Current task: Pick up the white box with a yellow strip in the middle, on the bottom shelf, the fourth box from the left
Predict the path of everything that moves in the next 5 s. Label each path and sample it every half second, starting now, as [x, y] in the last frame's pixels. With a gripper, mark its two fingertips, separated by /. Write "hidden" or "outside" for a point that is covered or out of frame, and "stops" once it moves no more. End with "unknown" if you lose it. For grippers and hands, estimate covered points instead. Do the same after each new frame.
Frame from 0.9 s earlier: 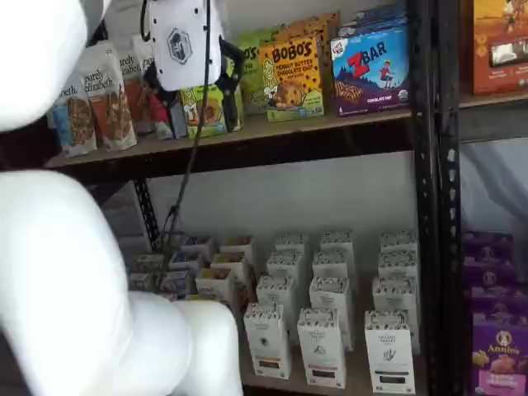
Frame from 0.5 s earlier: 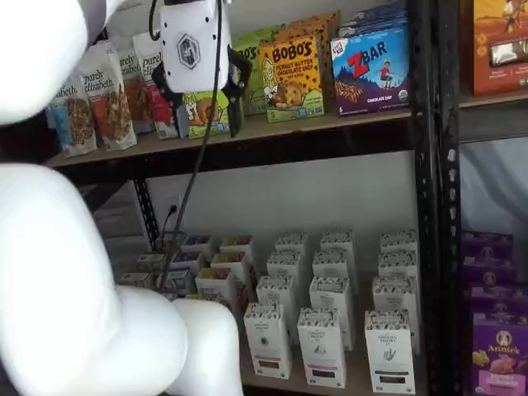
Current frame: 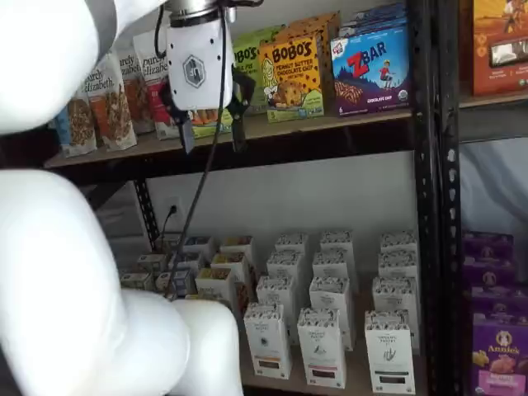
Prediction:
gripper: [190, 144]/[237, 143] [194, 174]/[237, 172] [192, 204]/[232, 202] [192, 229]/[229, 229] [189, 256]/[224, 256] [193, 281]/[226, 281] [200, 300]/[232, 301] [209, 314]/[240, 316] [219, 319]/[249, 322] [226, 317]/[256, 320] [233, 315]/[262, 318]

